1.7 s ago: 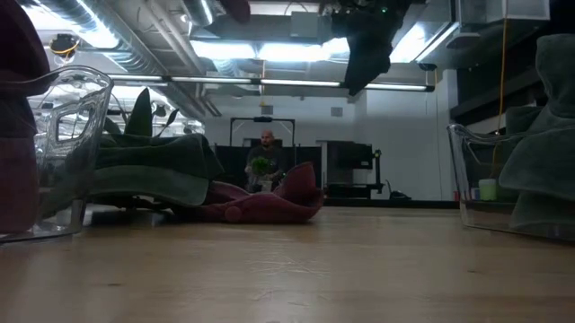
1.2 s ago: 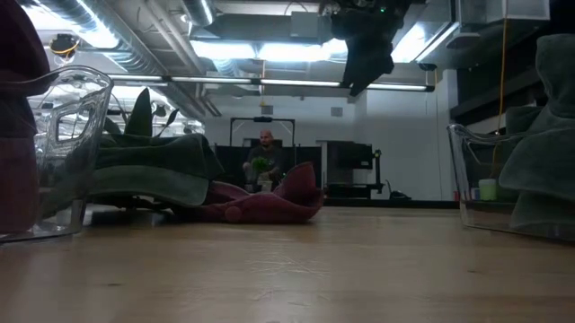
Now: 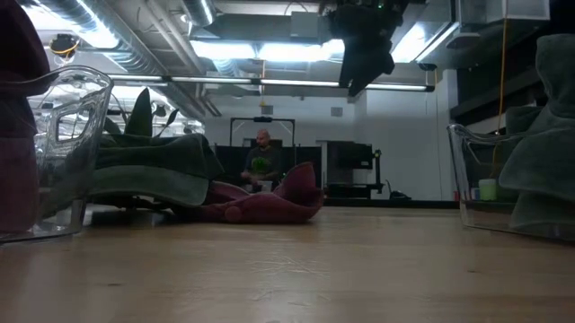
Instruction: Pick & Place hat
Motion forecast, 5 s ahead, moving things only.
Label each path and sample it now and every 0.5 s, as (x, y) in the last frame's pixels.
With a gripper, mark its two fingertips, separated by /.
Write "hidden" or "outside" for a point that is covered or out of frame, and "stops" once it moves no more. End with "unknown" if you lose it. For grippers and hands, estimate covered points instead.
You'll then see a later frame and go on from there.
robot's left gripper: outside outside outside outside outside outside (113, 6)/outside (154, 68)/(149, 72) (158, 109)/(153, 119) (160, 140)/(157, 151) (164, 145)/(162, 155)
robot's right gripper: (339, 87)/(347, 95) (335, 111)/(343, 117) (335, 111)/(343, 116) (335, 110)/(343, 116) (335, 110)/(343, 116) (335, 110)/(343, 116) (319, 98)/(321, 104) (317, 94)/(319, 100) (313, 91)/(315, 98) stops

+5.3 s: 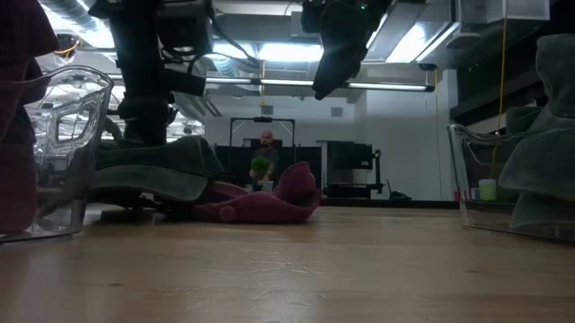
green baseball cap: (141, 173) (146, 146) (151, 119) (203, 74) (193, 70) (208, 77) (221, 82) (264, 74) (352, 53) (440, 31) (469, 22)
robot's left gripper: (165, 154)/(164, 158) (171, 122)/(171, 122) (166, 39)/(166, 35) outside outside outside outside outside outside (250, 17)/outside (257, 30)/(255, 10)
robot's right gripper: (314, 92)/(316, 99) (314, 91)/(315, 99) (288, 43)/(289, 68) outside outside outside/(234, 17) (249, 9)/(249, 10) outside outside outside outside

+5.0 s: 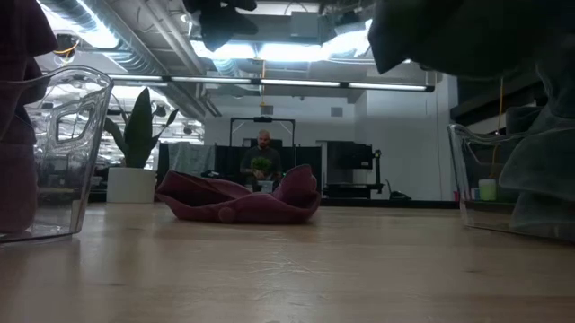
green baseball cap: (469, 22) (509, 52) (508, 61) (513, 69) (514, 79) (523, 74) (524, 72) (517, 85) (523, 88) (521, 92) (520, 93)
robot's left gripper: (257, 30)/(255, 10) (257, 30)/(254, 11) (257, 30)/(254, 10) (257, 30)/(254, 10) (258, 35)/(257, 17) (258, 35)/(257, 16) (258, 39)/(259, 22) stops
robot's right gripper: outside outside outside outside (517, 12)/(518, 12) (567, 4)/(568, 5) outside outside outside outside outside/(563, 7)

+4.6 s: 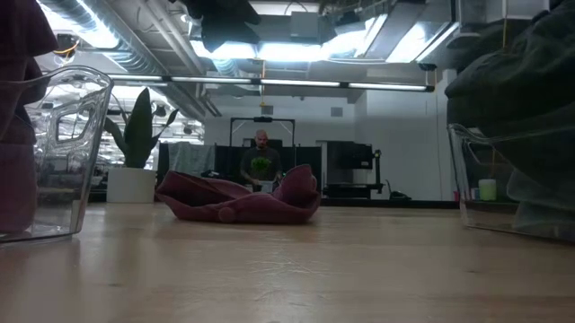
green baseball cap: (520, 93) (520, 93) (520, 93) (520, 93) (520, 93) (525, 92) (535, 88) (540, 82) (540, 79) (542, 87) (545, 99)
robot's right gripper: outside outside/(547, 15) (510, 14)/(521, 38) (520, 19)/(529, 39) (543, 20)/(550, 35) (536, 11)/(538, 15) outside outside outside outside outside

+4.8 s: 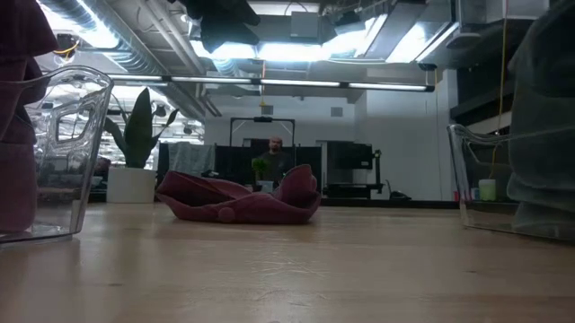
maroon baseball cap: (22, 61) (22, 61) (22, 61) (22, 61) (22, 61) (28, 67) (38, 78) (49, 88) stops
clear plastic bin: (50, 154) (50, 154) (50, 154) (50, 154) (50, 154) (59, 156) (74, 158) (88, 160) stops
robot's left gripper: (257, 41)/(258, 25) (258, 41)/(257, 25) (257, 41)/(258, 24) (257, 32)/(254, 13) (248, 63)/(239, 52) (239, 159)/(224, 158) (254, 187)/(243, 191) (272, 145)/(265, 146) (272, 140)/(277, 131) (253, 148)/(261, 140) (241, 183)/(247, 180)
robot's right gripper: outside outside outside (542, 3)/outside outside outside outside outside outside outside outside

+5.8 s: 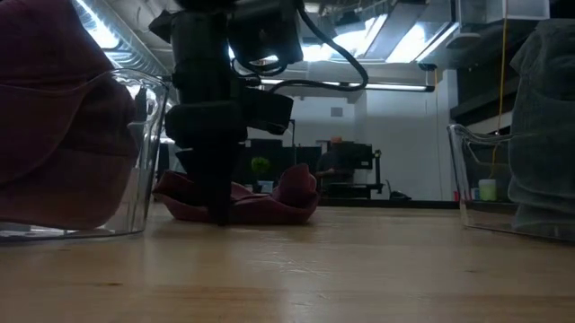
maroon baseball cap: (238, 199) (242, 199) (257, 171) (303, 107) (361, 31) hidden hidden hidden (59, 38) (59, 43) (59, 48)
robot's left gripper: (232, 222)/(232, 227) (236, 223)/(236, 224) (251, 153)/(252, 151) (284, 42)/(285, 38) outside outside outside outside outside outside outside
robot's right gripper: outside outside outside outside/(383, 0) outside/(384, 1) outside/(387, 7) outside/(386, 8) outside outside outside outside

